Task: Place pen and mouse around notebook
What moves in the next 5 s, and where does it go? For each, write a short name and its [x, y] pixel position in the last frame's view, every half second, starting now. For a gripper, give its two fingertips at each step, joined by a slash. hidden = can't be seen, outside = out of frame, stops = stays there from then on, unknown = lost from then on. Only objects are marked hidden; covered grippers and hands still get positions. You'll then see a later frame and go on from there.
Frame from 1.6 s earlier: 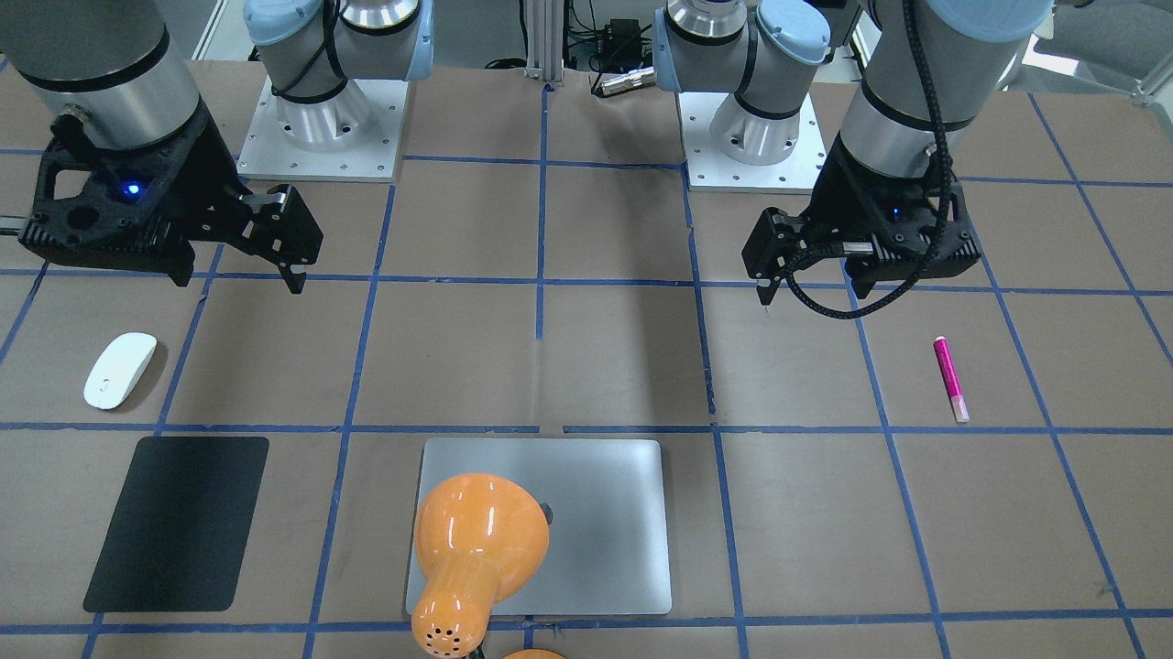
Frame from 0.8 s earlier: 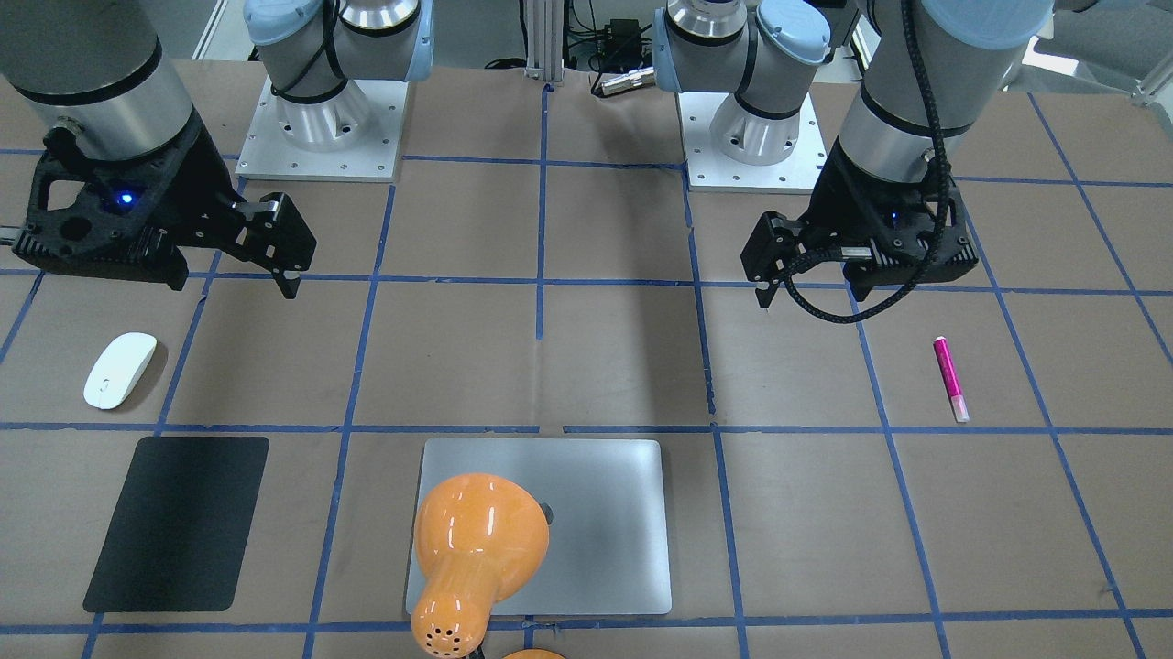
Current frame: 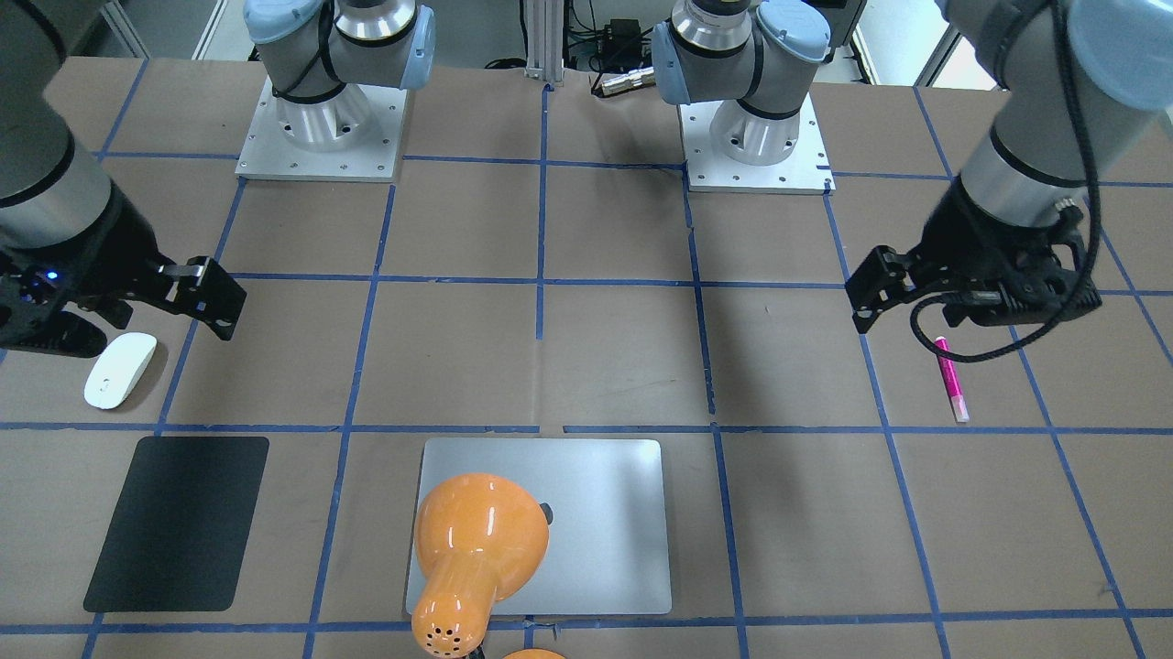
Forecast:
pink pen: [949, 379] [949, 379] [949, 379] [949, 379] [949, 379] [910, 385] [830, 396] [749, 408] [659, 401] [555, 364] [547, 363]
white computer mouse: [119, 370] [119, 370] [119, 370] [119, 370] [119, 370] [119, 370] [119, 370] [119, 370] [108, 372] [80, 377] [115, 426]
robot's left gripper: [944, 322]/[861, 327] [1015, 396]/[940, 392] [1011, 410]/[945, 403] [990, 408]/[931, 401] [958, 406]/[939, 404] [958, 406]/[946, 405] [947, 409]/[937, 411] [833, 421]/[824, 426] [664, 429]/[658, 438] [582, 373]/[578, 384] [575, 364]/[573, 374]
robot's right gripper: [228, 332]/[132, 321] [157, 376]/[69, 365] [136, 381]/[54, 371] [131, 392]/[49, 383] [117, 399]/[39, 390] [119, 409]/[46, 401] [150, 382]/[85, 371] [148, 371]/[82, 362] [140, 379]/[80, 371] [102, 392]/[57, 385] [97, 455]/[46, 451]

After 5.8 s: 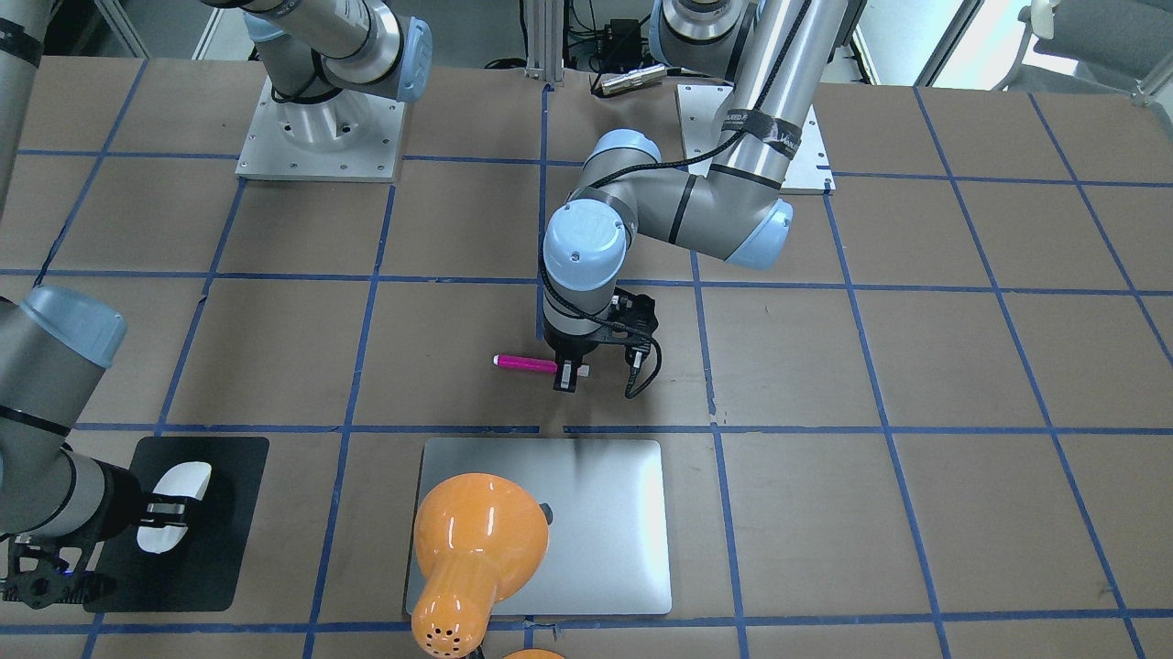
robot's left gripper: [569, 366]/[567, 377] [576, 344]/[567, 396] [611, 330]/[571, 376] [727, 282]/[655, 300] [822, 238]/[738, 235] [848, 236]/[763, 234] stops
robot's right gripper: [195, 517]/[149, 516] [208, 518]/[135, 516] [233, 477]/[144, 481] [316, 357]/[220, 358] [319, 316]/[222, 316] [325, 314]/[228, 314] [328, 307]/[234, 304] stops

